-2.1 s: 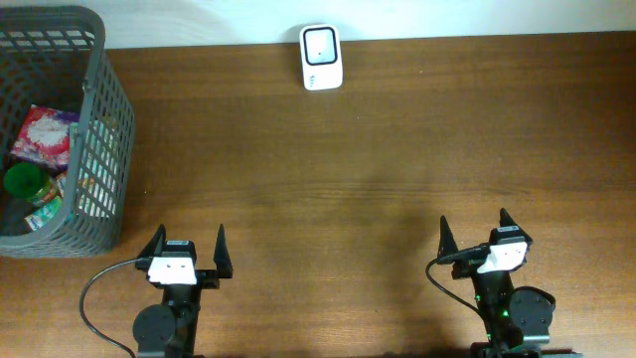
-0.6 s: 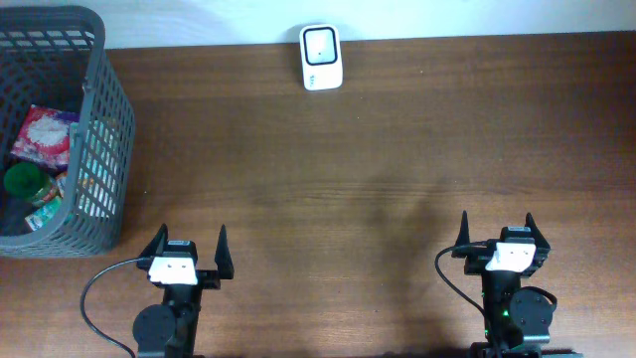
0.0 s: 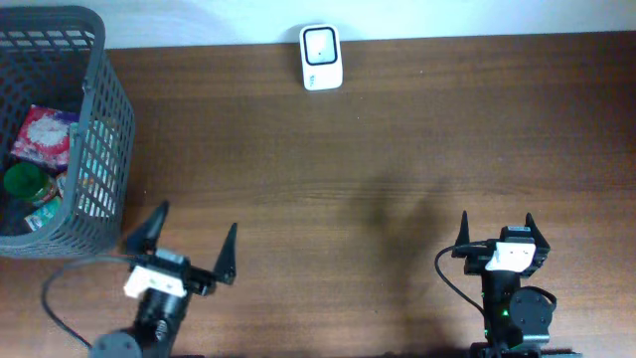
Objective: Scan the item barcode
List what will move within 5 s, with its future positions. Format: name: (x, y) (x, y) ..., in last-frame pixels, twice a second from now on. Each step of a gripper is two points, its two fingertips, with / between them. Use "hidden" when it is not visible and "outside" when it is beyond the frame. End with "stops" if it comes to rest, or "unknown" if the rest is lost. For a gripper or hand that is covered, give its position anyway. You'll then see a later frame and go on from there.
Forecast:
teal wipes packet: (96, 154) (96, 154) (96, 154) (96, 154) (96, 154) (72, 139) (155, 74) (310, 113) (349, 140) (350, 143) (352, 155)
left gripper: (166, 202)/(236, 223) (127, 167)/(175, 189) (88, 132)/(114, 156) (59, 109)/(68, 133) (73, 129)/(78, 151) (66, 111)/(70, 131) (144, 45)/(145, 77) (297, 93)/(298, 126) (343, 111)/(342, 140) (345, 116)/(344, 143) (255, 109)/(255, 137)

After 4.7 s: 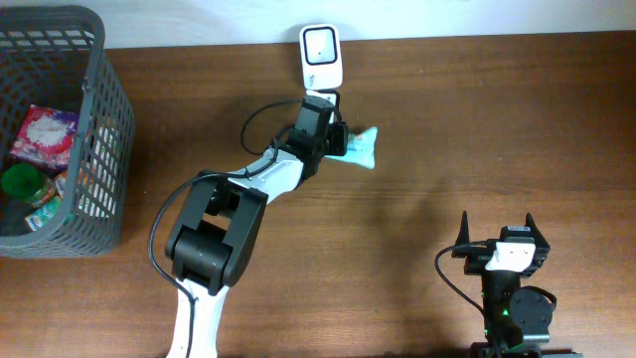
teal wipes packet: (351, 146) (354, 162) (356, 177) (357, 180) (357, 180) (357, 180) (357, 180) (357, 180) (357, 180) (357, 180) (370, 180)
white tube with gold cap: (99, 173) (99, 173) (99, 173) (99, 173) (99, 173) (99, 173) (64, 126) (26, 62) (131, 32) (246, 120) (330, 177)
small orange tissue pack: (75, 183) (75, 183) (75, 183) (75, 183) (75, 183) (75, 183) (80, 187) (86, 192) stops
left gripper: (344, 129)/(341, 154) (197, 95)/(197, 125) (49, 61)/(54, 95) (35, 80)/(37, 113) (54, 111)/(52, 142) (72, 139)/(68, 164) (39, 92)/(36, 114) outside (95, 0)/(81, 20) (239, 91)/(226, 104) (336, 117)/(330, 135)

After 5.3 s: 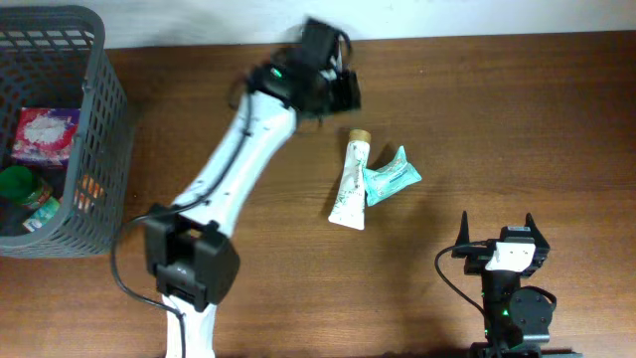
small orange tissue pack: (86, 192) (86, 192) (87, 193) (83, 191) (90, 164) (221, 99) (324, 156) (316, 148) stops
left gripper: (352, 76)/(356, 105) (30, 15)/(46, 45) (62, 133)/(55, 159) (72, 164)/(66, 186) (93, 148)/(83, 163) (217, 79)/(211, 103) (326, 130)/(316, 147) (234, 68)/(237, 100) (28, 144)/(20, 181) (58, 194)/(40, 214) (58, 199)/(40, 219)

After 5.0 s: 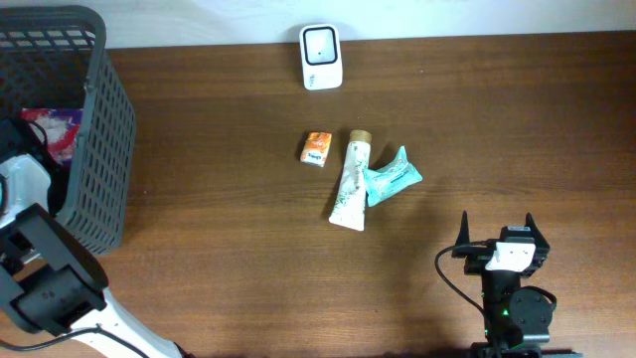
small teal tissue pack: hidden (159, 129) (265, 109) (320, 162) (331, 173) stops
red and purple package: (48, 136) (48, 136) (48, 136) (48, 136) (48, 136) (48, 136) (95, 136) (174, 136) (253, 136) (273, 136) (276, 136)
left gripper: (58, 199)/(40, 219) (155, 111)/(150, 140) (246, 56)/(249, 92) (290, 49)/(291, 83) (122, 54)/(123, 86) (68, 107)/(61, 132) (115, 121)/(106, 144) (194, 121)/(188, 145) (272, 121)/(269, 145) (219, 52)/(221, 76) (114, 43)/(112, 74)

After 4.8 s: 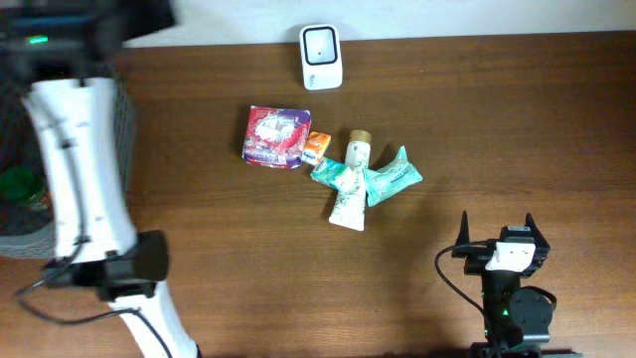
jar with green lid: (26, 188) (26, 188) (26, 188) (26, 188) (26, 188) (8, 157) (145, 89) (266, 148) (309, 184) stops
left gripper: (167, 0)/(173, 24) (36, 107)/(20, 149) (28, 146)/(11, 177) (40, 147)/(20, 179) (45, 164)/(23, 192) (17, 138)/(6, 173) (145, 68)/(142, 103) (276, 131)/(255, 145) (269, 92)/(262, 119) (193, 35)/(207, 79) (167, 32)/(184, 77)
right gripper: (464, 211)/(529, 213) (464, 211)/(529, 213) (464, 211)/(529, 213) (464, 211)/(529, 213) (464, 211)/(529, 213) (464, 211)/(529, 213) (464, 211)/(529, 213) (464, 211)/(529, 213) (464, 211)/(529, 213) (436, 241)/(488, 210) (461, 202)/(533, 160)

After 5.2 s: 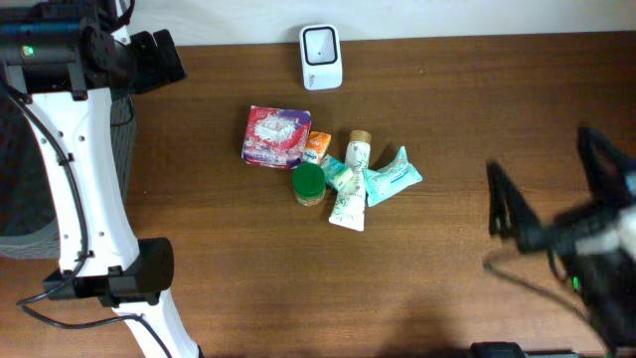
teal wipes packet: (391, 179) (391, 179) (391, 179) (386, 172) (384, 167) (381, 168) (376, 170) (427, 170) (430, 182) (430, 182) (412, 186)
right gripper: (491, 162)/(582, 128) (428, 180)/(412, 160) (433, 196)/(407, 174) (411, 183)/(389, 163) (416, 169)/(392, 153) (411, 172)/(390, 159) (382, 179)/(371, 168) (437, 177)/(415, 173) (467, 161)/(428, 147) (457, 188)/(445, 172) (437, 189)/(418, 175)

